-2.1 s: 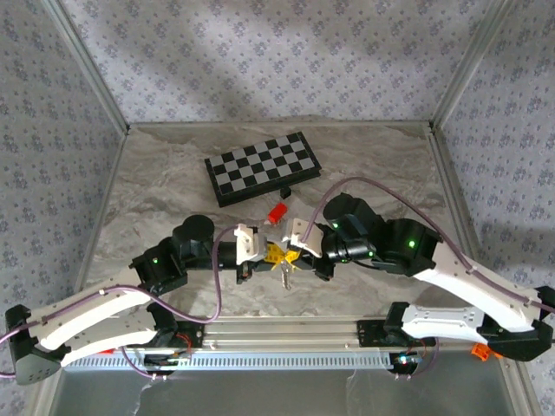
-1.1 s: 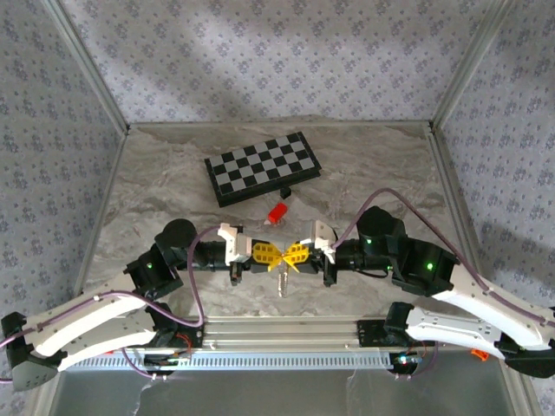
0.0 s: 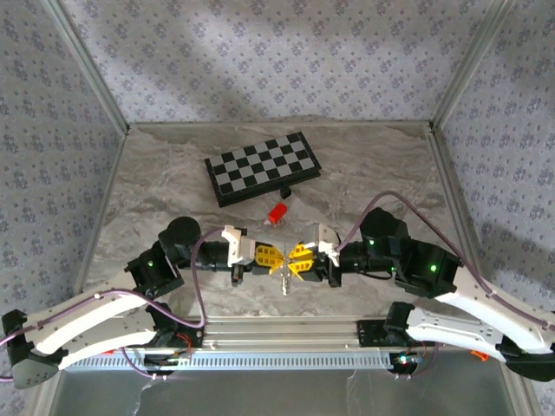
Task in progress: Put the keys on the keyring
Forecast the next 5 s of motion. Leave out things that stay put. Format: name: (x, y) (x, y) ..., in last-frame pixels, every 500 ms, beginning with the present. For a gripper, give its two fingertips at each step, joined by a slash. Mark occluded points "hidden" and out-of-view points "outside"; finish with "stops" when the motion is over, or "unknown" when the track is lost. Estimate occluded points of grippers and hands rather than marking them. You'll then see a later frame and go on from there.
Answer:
robot's left gripper: (284, 259)/(284, 259) (285, 253)/(285, 255) (283, 249)/(283, 249) (284, 248)/(284, 248) (285, 251)/(285, 251) (285, 254)/(285, 254) stops
robot's right gripper: (289, 266)/(289, 257) (288, 257)/(288, 257) (287, 254)/(287, 253) (289, 260)/(291, 252) (292, 257)/(294, 245) (293, 252)/(293, 251) (288, 253)/(288, 253) (294, 260)/(296, 249) (289, 268)/(291, 252) (288, 274)/(290, 254) (287, 277)/(288, 255)

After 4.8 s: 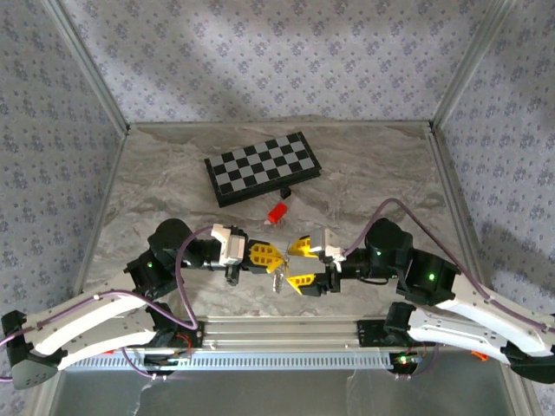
metal key holder plate with rings: (280, 270) (282, 272) (287, 274) (284, 273) (283, 264) (303, 238) (317, 218) (319, 208) (319, 202) (320, 210) (318, 220)
key with yellow tag: (297, 253) (297, 262) (298, 258) (298, 255) (300, 247) (315, 223) (325, 205) (327, 196) (328, 194) (328, 202) (325, 227)
robot's left gripper: (283, 257)/(283, 257) (283, 257)/(283, 257) (283, 258)/(283, 258) (283, 257)/(283, 257) (282, 244)/(284, 257) (269, 224)/(283, 254) (268, 222)/(286, 255) (271, 223)/(288, 255) (271, 221)/(289, 252) stops
robot's right gripper: (288, 278)/(289, 253) (286, 269)/(287, 257) (289, 260)/(289, 259) (294, 255)/(294, 255) (297, 244)/(297, 244) (316, 217)/(316, 217) (324, 205)/(324, 205) (326, 195)/(326, 195) (328, 192)/(328, 192) (329, 199)/(329, 199) (325, 225)/(325, 225)

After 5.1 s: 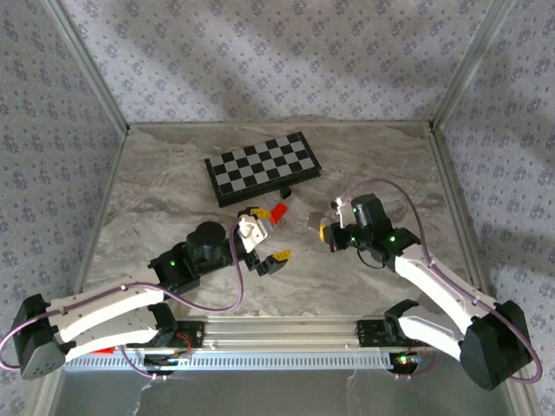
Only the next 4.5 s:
metal key holder plate with rings: (317, 222) (319, 237) (321, 242) stops
key with yellow tag: (324, 232) (319, 262) (323, 276) stops
robot's left gripper: (270, 216)/(289, 248) (272, 219)/(291, 250) (273, 221)/(293, 250) (261, 214)/(286, 236) (183, 208)/(217, 208) (148, 219)/(182, 214) (137, 223)/(168, 213) (142, 210)/(172, 201) (148, 205)/(178, 198) (148, 204)/(178, 198)
robot's right gripper: (324, 232)/(324, 232) (319, 263)/(319, 263) (324, 275)/(325, 275) (322, 269)/(341, 268) (348, 231)/(380, 232) (374, 221)/(408, 224) (377, 221)/(409, 224) (370, 206)/(401, 207) (373, 198)/(402, 200) (376, 195)/(406, 199)

